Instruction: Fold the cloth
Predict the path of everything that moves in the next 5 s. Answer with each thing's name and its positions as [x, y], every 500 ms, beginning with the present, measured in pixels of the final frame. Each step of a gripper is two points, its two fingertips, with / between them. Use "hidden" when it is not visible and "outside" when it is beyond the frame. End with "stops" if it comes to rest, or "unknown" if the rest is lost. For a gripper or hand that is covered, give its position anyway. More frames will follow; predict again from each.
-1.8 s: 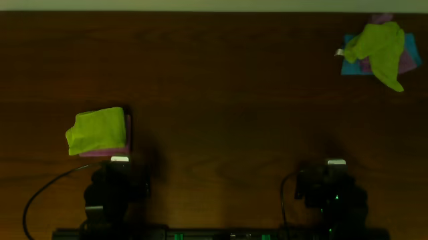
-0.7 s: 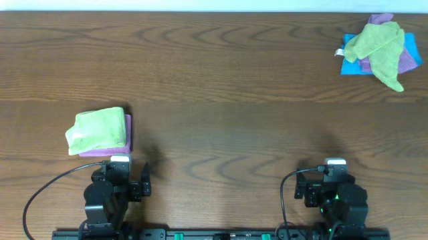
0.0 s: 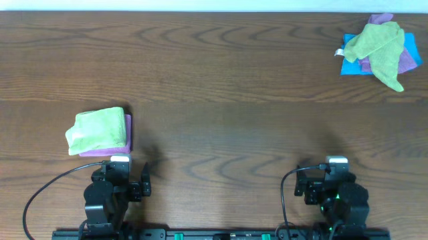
green cloth: [379, 51] [379, 51] [379, 51] [379, 51] [379, 51] [379, 51] [379, 51] [379, 51] [381, 53] [382, 56] [347, 73]
robot's right gripper: [298, 167]/[333, 167] [326, 126]/[364, 134] [358, 88]/[394, 102] [370, 74]/[404, 89] [375, 52]/[409, 67] [368, 35]/[393, 50] [359, 43]/[380, 58] [354, 47]/[371, 60] [359, 53]/[359, 53] [359, 51]/[359, 51] [318, 54]/[318, 54]

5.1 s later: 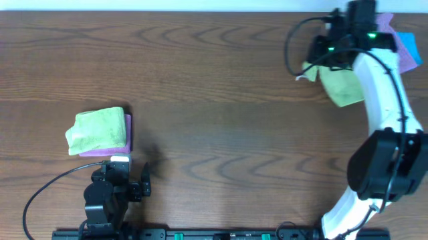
green cloth: [338, 77] [277, 83] [251, 84] [251, 86] [251, 87] [251, 87] [250, 88] [250, 88] [250, 88] [246, 90] [246, 95]
robot's right gripper: [305, 55]/[305, 55] [239, 65]/[239, 65] [192, 98]/[206, 92] [197, 103]/[223, 93] [245, 106]/[271, 97] [239, 112]/[262, 97] [244, 117]/[264, 103] [247, 113]/[259, 104] [254, 111]/[254, 111] [248, 101]/[248, 101] [253, 111]/[253, 111]

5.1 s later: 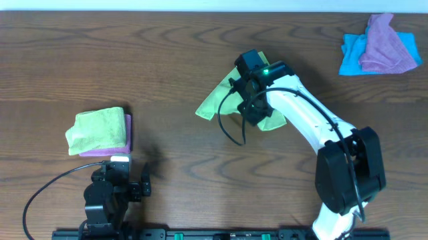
green cloth: [246, 97] [248, 105] [249, 113] [246, 127] [249, 130] stops
robot's left gripper: [114, 163]/[146, 164] [114, 163]/[146, 165] [114, 164]/[146, 164] [114, 163]/[146, 163] [120, 164]/[150, 162] [119, 152]/[150, 144] [162, 138]/[182, 123] [204, 161]/[227, 141] [228, 169]/[246, 144] [246, 185]/[265, 161] [243, 196]/[262, 172]
robot's right gripper: [256, 116]/[256, 116] [266, 133]/[266, 133] [268, 147]/[268, 147] [249, 177]/[254, 173] [236, 166]/[249, 155] [290, 130]/[307, 130] [302, 132]/[317, 135] [302, 137]/[317, 141] [300, 141]/[314, 145] [303, 136]/[317, 141] [300, 138]/[314, 144]

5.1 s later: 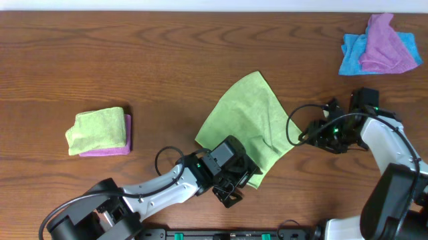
green cloth: [249, 130] [249, 130] [249, 130] [249, 129] [249, 129] [249, 129] [249, 128] [247, 127] [246, 127] [242, 134] [241, 143]
robot's left gripper: [242, 197]/[261, 173] [242, 194]/[260, 169] [251, 186]/[262, 169] [253, 179]/[253, 178] [253, 179]/[253, 178] [251, 180]/[252, 180] [251, 181]/[252, 180] [243, 174]/[244, 174] [217, 160]/[217, 159] [198, 174]/[198, 174] [199, 183]/[199, 182]
robot's right gripper: [300, 138]/[314, 143] [300, 133]/[313, 138] [299, 132]/[312, 137] [299, 131]/[312, 137] [298, 134]/[309, 140] [298, 134]/[307, 140] [296, 130]/[305, 135] [288, 134]/[288, 134] [292, 143]/[292, 143] [291, 154]/[291, 154] [285, 162]/[285, 162]

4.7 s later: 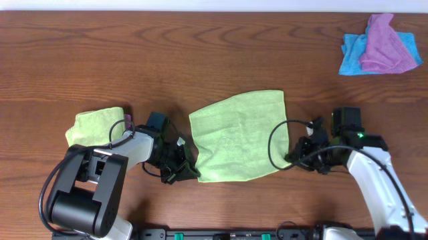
green cloth: [241, 138] [241, 147] [241, 151] [241, 153] [241, 150] [242, 144] [243, 137] [243, 133] stops
robot's left gripper: [199, 176]/[199, 176] [199, 182]/[199, 181] [196, 186]/[197, 186] [195, 187]/[196, 186] [197, 182]/[198, 181] [203, 160]/[203, 160] [201, 143]/[201, 142] [195, 127]/[195, 126] [196, 122]/[196, 122] [194, 119]/[194, 119] [191, 118]/[191, 117]
robot's right gripper: [286, 159]/[286, 159] [287, 166]/[287, 166] [286, 168]/[286, 168] [286, 168]/[286, 168] [289, 158]/[289, 158] [293, 142]/[293, 142] [294, 130]/[294, 130] [296, 122]/[296, 122] [296, 120]/[296, 120] [295, 118]/[295, 118] [289, 119]/[289, 119]

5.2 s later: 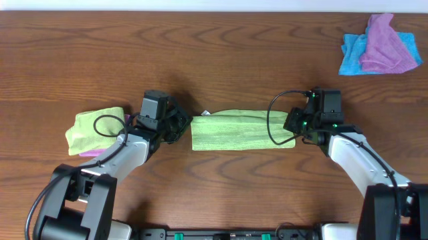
robot's left gripper: [190, 118]/[191, 117] [185, 121]/[193, 111] [178, 123]/[194, 108] [196, 119]/[196, 119] [199, 123]/[199, 123] [200, 123]/[200, 123] [200, 123]/[201, 123] [200, 123]/[201, 123] [200, 124]/[200, 124] [199, 127]/[199, 126] [197, 131]/[198, 131]
robot's right gripper: [290, 119]/[290, 119] [287, 114]/[300, 119] [289, 118]/[306, 127] [286, 132]/[301, 144] [290, 130]/[304, 144] [287, 139]/[300, 153] [284, 140]/[295, 154] [284, 138]/[294, 151] [284, 133]/[290, 142] [287, 137]/[287, 137] [276, 134]/[276, 134]

